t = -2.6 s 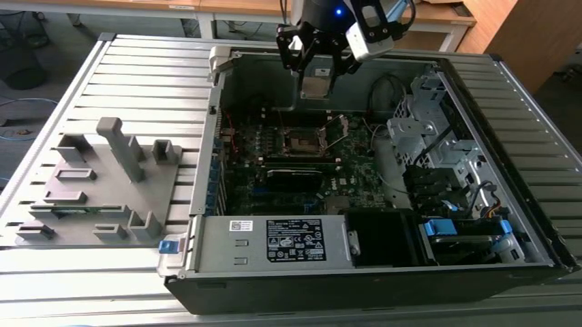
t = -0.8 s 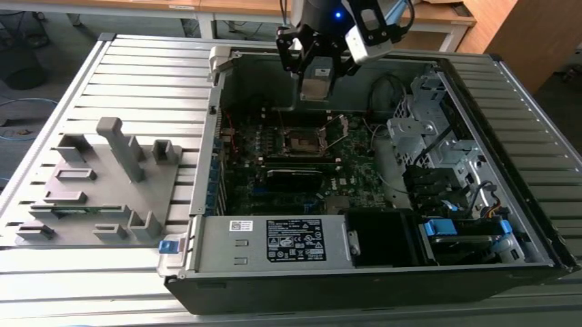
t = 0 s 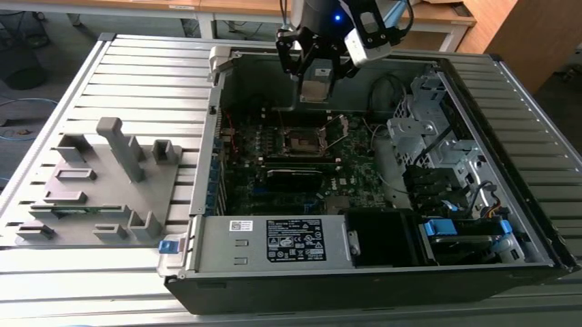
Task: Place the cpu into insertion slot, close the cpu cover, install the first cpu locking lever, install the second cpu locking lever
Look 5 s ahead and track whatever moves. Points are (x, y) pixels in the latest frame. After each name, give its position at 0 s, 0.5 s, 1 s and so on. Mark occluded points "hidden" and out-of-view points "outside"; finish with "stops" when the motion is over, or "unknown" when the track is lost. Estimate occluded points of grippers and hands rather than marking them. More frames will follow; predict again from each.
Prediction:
square silver CPU: (315, 91) (315, 91) (314, 92) (314, 92) (314, 93) (314, 94) (314, 95) (313, 97) (312, 99) stops

